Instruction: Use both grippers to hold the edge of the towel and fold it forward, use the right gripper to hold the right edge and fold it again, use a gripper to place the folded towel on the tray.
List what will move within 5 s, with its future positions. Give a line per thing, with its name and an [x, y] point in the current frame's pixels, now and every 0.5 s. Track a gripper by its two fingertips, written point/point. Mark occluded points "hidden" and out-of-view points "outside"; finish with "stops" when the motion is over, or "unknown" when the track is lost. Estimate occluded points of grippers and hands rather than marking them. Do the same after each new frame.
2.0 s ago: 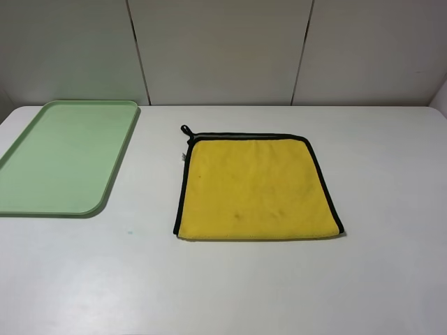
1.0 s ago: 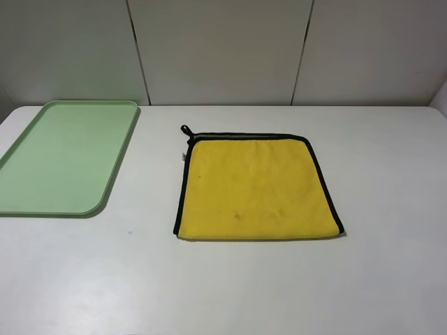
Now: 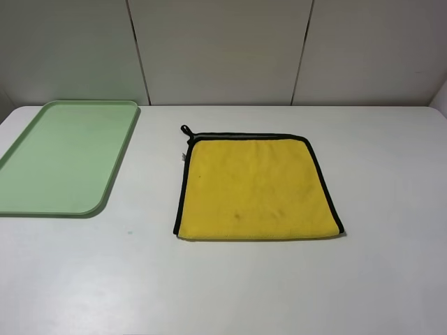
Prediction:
left gripper: outside outside outside [32, 189]/[4, 156] [112, 239]/[94, 183] [126, 271]/[122, 208] [124, 279]/[125, 214] [130, 269]/[129, 208] [136, 261]/[133, 203] [155, 268]/[155, 206] [179, 256]/[179, 199]
right gripper: outside outside outside [417, 163]/[443, 137] [325, 212]/[351, 161] [305, 221]/[321, 169] [310, 231]/[316, 176] [325, 262]/[321, 209] [331, 272]/[322, 219] [337, 271]/[328, 220] [340, 271]/[330, 221]

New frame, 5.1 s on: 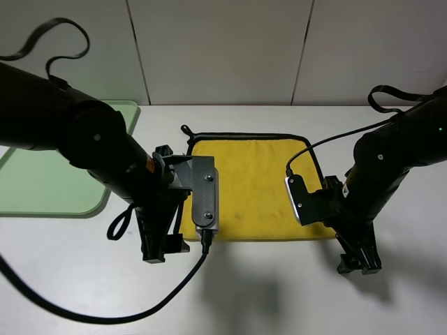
left gripper: [185, 251]/[184, 195] [216, 244]/[215, 195] [212, 259]/[213, 212] [213, 257]/[214, 217] [215, 246]/[215, 229] [216, 239]/[216, 232] [216, 235]/[216, 231] [212, 235]/[212, 231] [205, 233]/[205, 228] [198, 224]/[198, 219] [190, 215]/[190, 210]
right gripper: [340, 271]/[330, 221] [340, 271]/[330, 221] [339, 271]/[330, 221] [339, 271]/[329, 221] [335, 265]/[325, 224] [327, 250]/[323, 229] [322, 238]/[321, 233] [323, 236]/[322, 231] [326, 230]/[326, 224] [328, 226]/[328, 220] [334, 227]/[335, 220]

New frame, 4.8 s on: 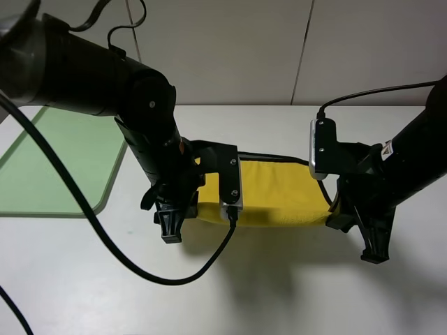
yellow towel with black trim: [256, 191] [257, 200] [264, 216] [269, 219] [274, 221] [277, 220] [277, 217] [278, 218] [279, 225] stops
left gripper: [193, 215]/[193, 210] [184, 214]/[184, 209] [181, 232]/[181, 226] [201, 210]/[201, 204] [222, 205]/[222, 199] [230, 188]/[230, 183] [229, 182]/[230, 177] [229, 187]/[228, 169] [229, 203]/[226, 161] [218, 196]/[210, 147] [174, 194]/[152, 140]
right gripper: [329, 224]/[330, 218] [341, 230]/[342, 223] [356, 243]/[359, 233] [364, 236]/[368, 225] [373, 226]/[376, 216] [367, 226]/[369, 218] [365, 217]/[367, 209] [363, 214]/[372, 193] [360, 220]/[383, 173] [353, 219]/[378, 173] [344, 219]/[373, 174]

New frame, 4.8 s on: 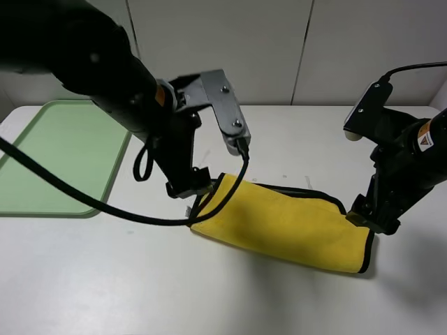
left gripper: [208, 190]/[197, 136] [137, 199]/[104, 145] [65, 207]/[10, 154] outside outside outside outside outside outside outside outside
right gripper: [349, 219]/[375, 173] [339, 219]/[371, 176] [330, 220]/[367, 178] [327, 218]/[367, 177] [325, 217]/[366, 177] [325, 217]/[366, 177] [321, 213]/[369, 180] [319, 210]/[376, 186] [324, 199]/[389, 195] [339, 210]/[405, 212] [331, 226]/[394, 225]

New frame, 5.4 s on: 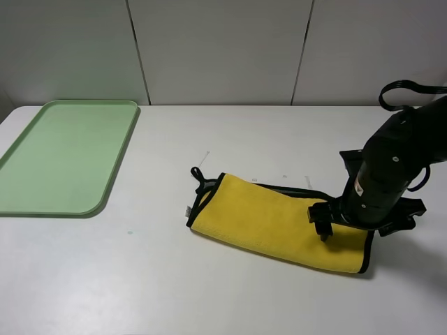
yellow towel with black trim: [279, 225] [278, 225] [275, 219] [292, 198] [308, 177] [321, 161] [317, 166] [314, 171] [311, 175] stops
right gripper: [324, 239]/[384, 233] [322, 240]/[375, 233] [326, 233]/[333, 232] [337, 197]/[343, 196] [348, 162]/[354, 161] [354, 135]/[359, 134] [341, 144]/[346, 142] [328, 152]/[333, 150] [314, 160]/[325, 156] [293, 163]/[341, 152] [311, 169]/[364, 154]

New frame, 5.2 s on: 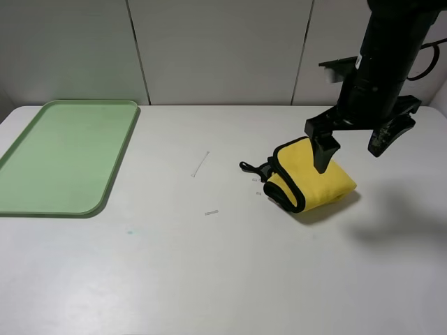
right gripper: [321, 172]/[375, 155] [355, 180]/[422, 165] [410, 211]/[444, 202] outside outside outside outside outside outside outside outside

